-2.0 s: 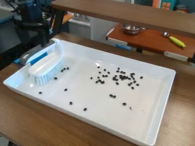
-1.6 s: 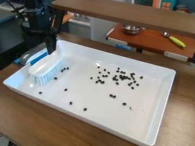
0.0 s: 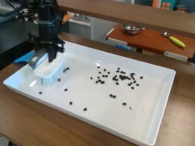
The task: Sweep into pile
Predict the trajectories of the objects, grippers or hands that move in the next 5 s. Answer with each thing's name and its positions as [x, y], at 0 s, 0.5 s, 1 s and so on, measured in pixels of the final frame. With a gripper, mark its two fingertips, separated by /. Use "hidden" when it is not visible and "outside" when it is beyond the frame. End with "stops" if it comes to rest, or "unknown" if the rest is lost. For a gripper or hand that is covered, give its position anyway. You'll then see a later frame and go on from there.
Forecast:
white scrub brush with grey handle: [49, 66] [76, 75] [104, 84] [128, 89] [130, 79] [102, 55] [79, 60] [77, 65] [92, 72] [110, 77] [128, 80]
black beans: [110, 81] [116, 83] [121, 85] [131, 87] [139, 88] [139, 89] [139, 89] [139, 89] [139, 89] [141, 89] [144, 90]
black robot gripper: [38, 58]/[51, 62] [67, 67]/[81, 71] [96, 76]/[110, 80] [120, 81]/[135, 84] [119, 70]/[135, 73] [88, 45]/[104, 49] [67, 50]/[81, 53] [67, 55]/[80, 59] [84, 62]/[96, 66] [103, 67]/[117, 71] [123, 71]/[138, 74]

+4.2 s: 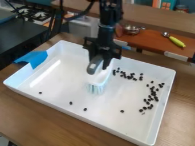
white scrub brush with grey handle: [99, 75] [117, 78] [136, 82] [125, 68] [89, 53] [50, 55] [35, 69] [38, 72] [46, 78] [68, 88] [91, 95]
black beans: [140, 89] [143, 90] [146, 90] [147, 91] [146, 91] [146, 91] [146, 91] [146, 91] [147, 91] [147, 91] [148, 91]
black robot gripper: [92, 66]/[104, 69] [111, 69]/[125, 73] [131, 72]/[147, 76] [117, 59]/[134, 62] [78, 45]/[93, 48] [39, 49]/[52, 53] [26, 62]/[37, 66] [27, 67]/[39, 72] [37, 72]/[51, 77] [60, 80]/[73, 85] [83, 87]/[98, 92]

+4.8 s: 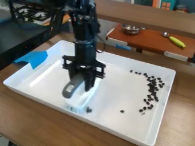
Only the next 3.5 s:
white scrub brush with grey handle: [81, 93] [106, 97] [117, 93] [107, 77] [98, 61] [75, 55] [51, 57] [39, 64]
black robot gripper: [73, 86]/[87, 91] [98, 89]/[114, 93] [109, 84]/[126, 87] [98, 67]/[115, 71] [87, 51]/[104, 55] [65, 45]/[80, 49] [40, 48]/[54, 52] [30, 53]/[44, 57]

